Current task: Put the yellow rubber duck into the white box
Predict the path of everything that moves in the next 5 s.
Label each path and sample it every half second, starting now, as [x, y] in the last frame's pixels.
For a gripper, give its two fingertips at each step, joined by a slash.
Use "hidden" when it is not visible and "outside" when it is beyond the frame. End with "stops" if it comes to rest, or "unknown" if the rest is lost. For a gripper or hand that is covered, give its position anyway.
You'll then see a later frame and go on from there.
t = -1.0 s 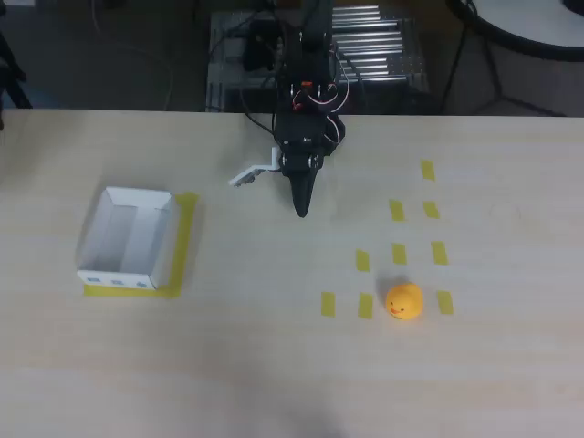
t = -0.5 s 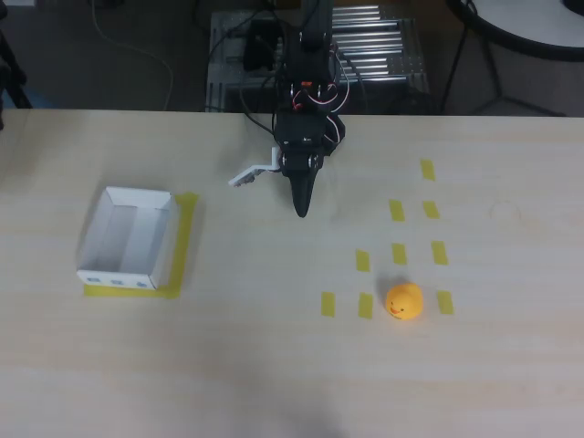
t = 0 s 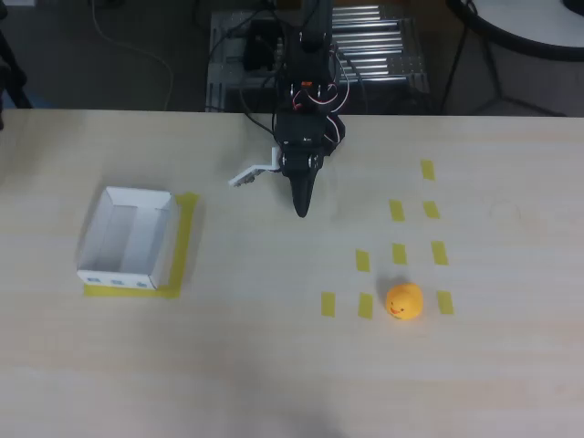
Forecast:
yellow rubber duck: [404, 301] [404, 301] [404, 301] [404, 301] [404, 301] [404, 301] [401, 296] [339, 241] [196, 115] [123, 161] [120, 206]
gripper: [303, 218]/[303, 218] [303, 217]/[303, 217] [316, 186]/[318, 187] [345, 215]/[392, 244] [369, 268]/[417, 306] [379, 281]/[425, 318] [381, 293]/[404, 312] [391, 292]/[397, 299] [184, 98]/[180, 89] [114, 167]/[106, 165] [121, 203]/[112, 204]

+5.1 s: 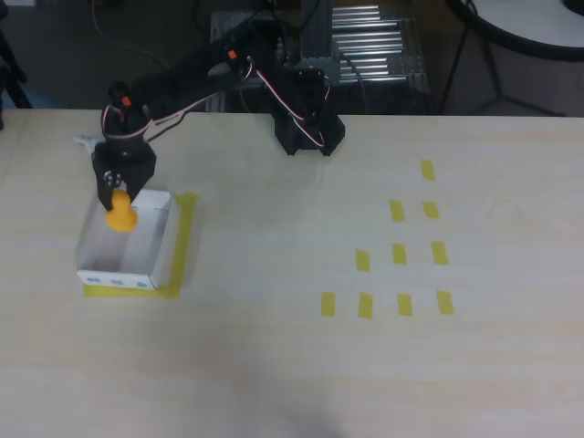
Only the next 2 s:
yellow rubber duck: [121, 213] [131, 234] stops
gripper: [124, 209]/[116, 210] [136, 221]/[121, 228] [110, 182]/[106, 181] [288, 163]/[288, 163] [301, 221]/[301, 221]

